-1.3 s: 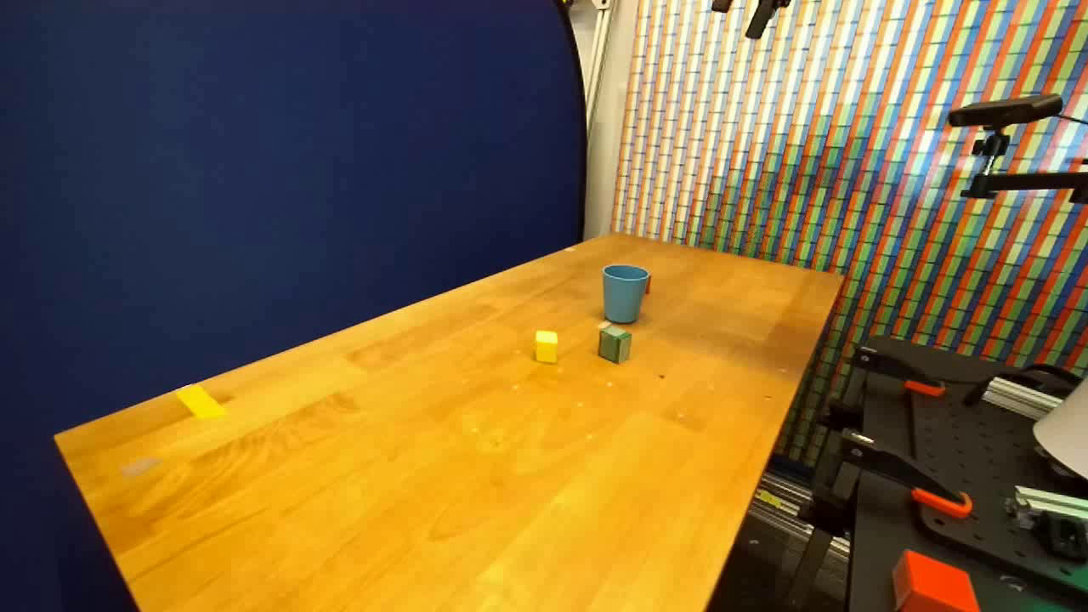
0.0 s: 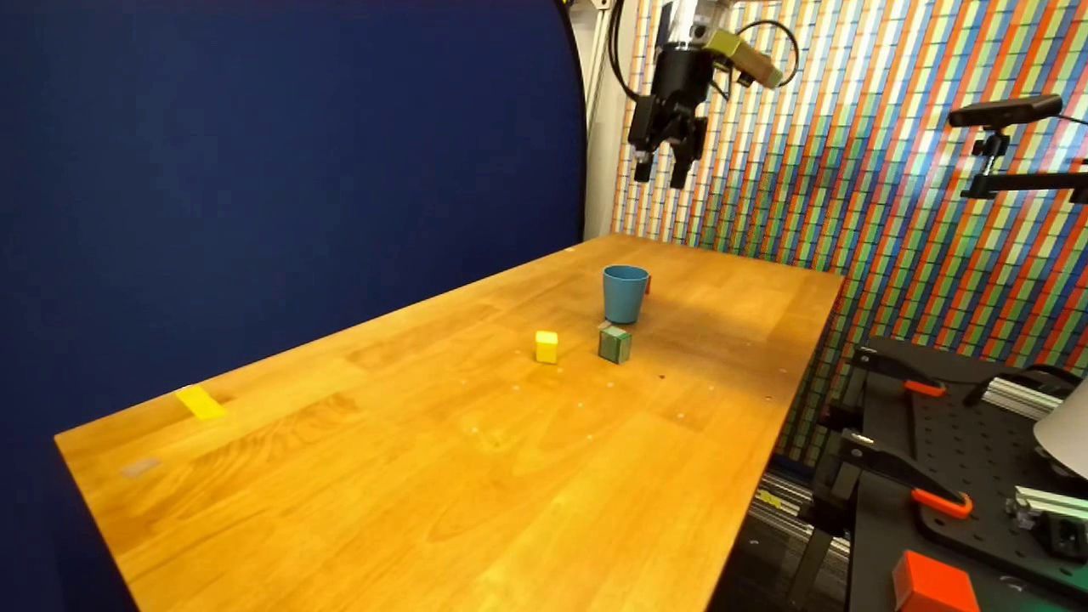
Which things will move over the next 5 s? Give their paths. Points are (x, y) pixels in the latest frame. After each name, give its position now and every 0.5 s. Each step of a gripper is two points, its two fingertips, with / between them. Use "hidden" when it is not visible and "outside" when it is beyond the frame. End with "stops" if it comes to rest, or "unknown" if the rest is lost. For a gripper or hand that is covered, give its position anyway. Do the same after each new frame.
yellow block: (546, 347) (546, 347) (546, 347) (546, 347) (546, 347) (544, 348) (538, 349) (537, 350) (537, 349) (542, 311) (557, 254)
gripper: (677, 188)/(644, 183) (625, 244)/(595, 245) (611, 282)/(583, 286) (591, 316)/(565, 320) (583, 334)/(561, 340) (569, 356)/(550, 368) (555, 361)/(548, 367) (553, 352)/(537, 365) (547, 354)/(534, 366) (540, 354)/(532, 360) (562, 263)/(551, 268)

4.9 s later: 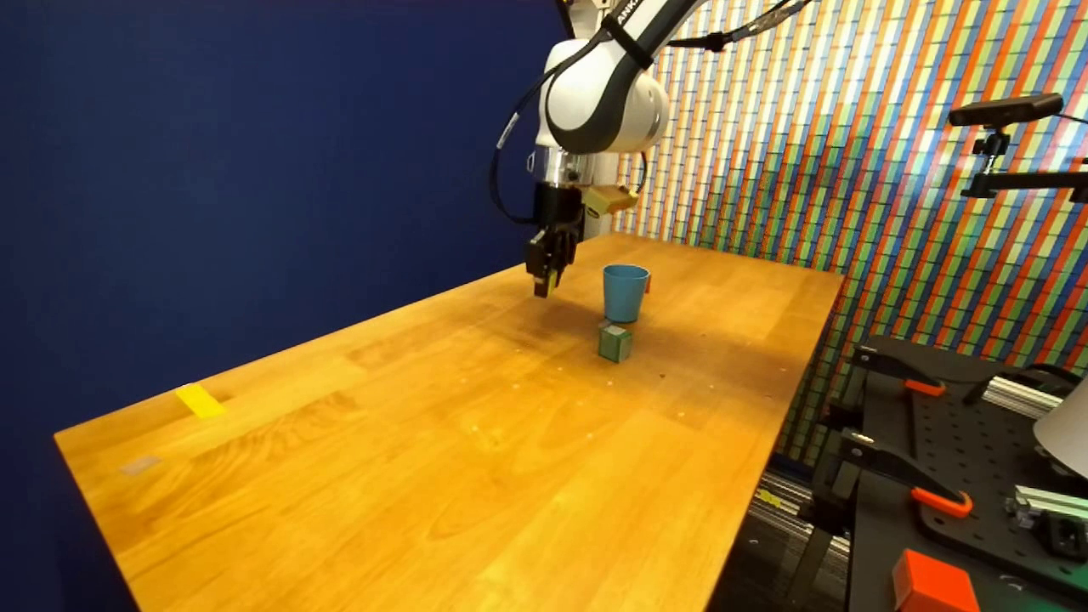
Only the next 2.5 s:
yellow block: (546, 279) (591, 238) (614, 245) (618, 249) (626, 248) hidden
gripper: (553, 290)/(543, 295) (596, 237)/(583, 241) (626, 262)/(611, 265) (623, 265)/(608, 267) (631, 262)/(615, 263) (643, 272)/(629, 272)

